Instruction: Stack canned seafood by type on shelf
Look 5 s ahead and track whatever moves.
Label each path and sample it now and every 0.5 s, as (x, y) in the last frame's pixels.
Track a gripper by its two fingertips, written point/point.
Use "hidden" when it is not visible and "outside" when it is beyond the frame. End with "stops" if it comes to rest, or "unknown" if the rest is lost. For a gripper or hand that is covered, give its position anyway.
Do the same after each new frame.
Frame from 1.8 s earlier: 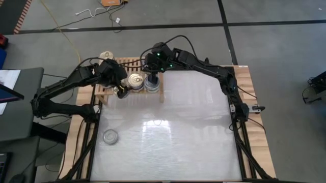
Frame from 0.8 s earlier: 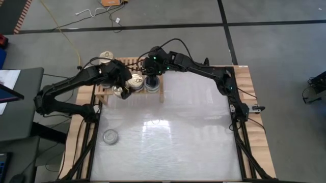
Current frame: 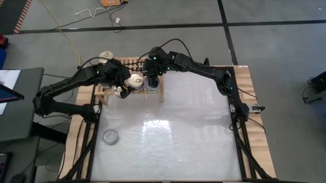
gold pull-tab can: (136, 81) (135, 81) (135, 81) (133, 81) (128, 82) (130, 82) (135, 82) stops
robot's left gripper: (131, 79)/(135, 89) (131, 78)/(135, 89) (131, 78)/(136, 88) (129, 77)/(134, 87) (123, 80)/(128, 90) (118, 79)/(123, 89) (115, 79)/(121, 89) (118, 77)/(124, 87) (125, 77)/(129, 88) (128, 76)/(132, 87) (129, 77)/(133, 88)
robot's right gripper: (143, 76)/(143, 75) (142, 77)/(142, 77) (142, 77)/(142, 77) (139, 78)/(139, 78) (134, 81)/(134, 81) (130, 89)/(130, 89) (129, 87)/(129, 86) (137, 78)/(137, 78) (142, 76)/(142, 76) (146, 74)/(146, 73) (143, 78)/(143, 78)

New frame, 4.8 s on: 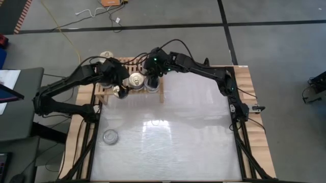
gold pull-tab can: (120, 91) (120, 91) (120, 91) (119, 92) (126, 114) stops
gold pull-tab can: (137, 80) (135, 81) (133, 82) (133, 83) (131, 81) (127, 85) (125, 79) (123, 74) stops
robot's left gripper: (129, 77)/(133, 88) (129, 77)/(133, 88) (127, 77)/(131, 88) (128, 78)/(131, 89) (126, 77)/(131, 88) (121, 81)/(126, 91) (114, 77)/(121, 87) (115, 75)/(123, 85) (113, 69)/(120, 79) (115, 81)/(117, 92) (114, 84)/(116, 95)
robot's right gripper: (145, 75)/(145, 75) (142, 79)/(142, 78) (141, 79)/(141, 78) (140, 80)/(140, 79) (138, 80)/(138, 80) (132, 85)/(132, 84) (128, 85)/(128, 84) (132, 82)/(132, 82) (146, 71)/(146, 71) (138, 70)/(139, 70) (138, 77)/(138, 77)

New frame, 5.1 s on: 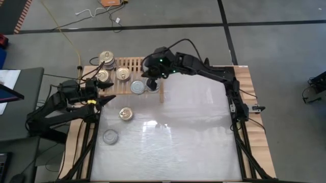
robot's left gripper: (114, 84)/(116, 95) (114, 84)/(116, 94) (114, 81)/(115, 90) (129, 77)/(135, 82) (134, 61)/(143, 67) (137, 63)/(138, 65) (127, 70)/(127, 70) (124, 75)/(124, 75) (123, 83)/(123, 83) (127, 78)/(127, 78) (134, 85)/(134, 85)
robot's right gripper: (142, 77)/(142, 76) (149, 80)/(149, 80) (174, 84)/(174, 84) (190, 88)/(190, 87) (199, 86)/(200, 85) (200, 83)/(200, 83) (197, 79)/(197, 78) (193, 80)/(193, 79) stops

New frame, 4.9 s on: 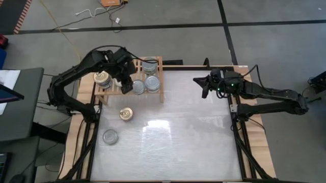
silver can: (138, 87) (138, 86) (139, 83) (139, 80) stops
robot's left gripper: (133, 84)/(133, 84) (136, 87)/(136, 87) (137, 80)/(137, 80) (137, 78)/(137, 78) (139, 67)/(139, 67) (147, 61)/(147, 61) (152, 63)/(152, 63) (152, 60)/(152, 60) (150, 66)/(150, 66) (152, 81)/(152, 81) (154, 82)/(154, 82)

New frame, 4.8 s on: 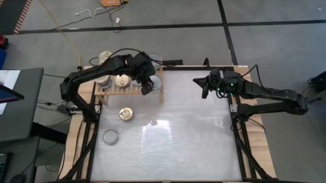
gold pull-tab can: (126, 114) (126, 114) (126, 114) (126, 114) (126, 114) (126, 114) (126, 114) (129, 115) (132, 116) (144, 132) (144, 133)
robot's left gripper: (152, 84)/(152, 84) (154, 79)/(154, 79) (153, 77)/(153, 77) (149, 78)/(149, 78) (146, 104)/(146, 104) (134, 114)/(134, 114) (128, 121)/(128, 121) (120, 116)/(120, 116) (130, 121)/(130, 121) (151, 136)/(151, 136) (152, 127)/(152, 127)
robot's right gripper: (193, 80)/(193, 80) (192, 82)/(193, 82) (192, 83)/(193, 83) (192, 84)/(192, 84) (185, 94)/(185, 93) (174, 106)/(174, 106) (155, 121)/(155, 120) (147, 121)/(147, 120) (160, 120)/(160, 119) (191, 117)/(191, 117) (191, 130)/(191, 130)

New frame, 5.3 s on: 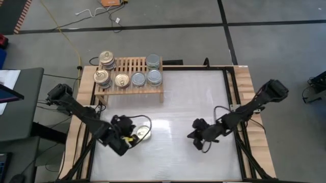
gold pull-tab can: (144, 133) (144, 133) (155, 135) stops
robot's left gripper: (137, 126)/(137, 126) (134, 131)/(134, 131) (153, 129)/(153, 129) (149, 132)/(149, 132) (148, 132)/(148, 132) (151, 132)/(151, 132) (152, 127)/(154, 130) (148, 125)/(155, 132) (144, 131)/(151, 137) (143, 134)/(151, 138) (143, 135)/(152, 139)
robot's right gripper: (187, 137)/(188, 136) (185, 133)/(185, 133) (183, 130)/(183, 129) (180, 126)/(181, 124) (167, 130)/(168, 125) (164, 130)/(165, 126) (165, 132)/(166, 127) (165, 132)/(166, 127) (164, 133)/(166, 130) (161, 133)/(163, 130) (159, 134)/(161, 132)

